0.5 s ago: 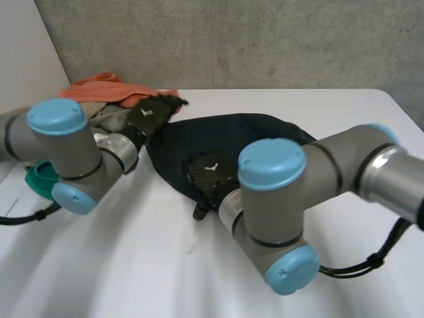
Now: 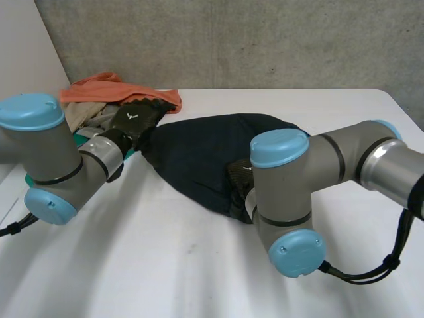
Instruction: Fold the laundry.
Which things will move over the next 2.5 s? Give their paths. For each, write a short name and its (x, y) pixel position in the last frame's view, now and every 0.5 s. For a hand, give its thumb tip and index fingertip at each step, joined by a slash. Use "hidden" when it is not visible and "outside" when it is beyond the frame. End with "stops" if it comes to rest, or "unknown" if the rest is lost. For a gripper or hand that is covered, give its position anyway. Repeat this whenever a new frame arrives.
black shorts: (229, 166) (229, 154) (229, 143) (229, 139) (231, 146) (232, 154)
left robot hand: (146, 144)/(174, 107) (145, 126)/(165, 95) (145, 107)/(156, 83) (152, 112)/(159, 92) (170, 150)/(180, 132) (189, 189)/(200, 172)
right robot hand: (235, 213)/(229, 182) (283, 169)/(274, 145) (331, 125)/(319, 107) (353, 112)/(340, 99) (335, 146)/(325, 133) (318, 180)/(309, 167)

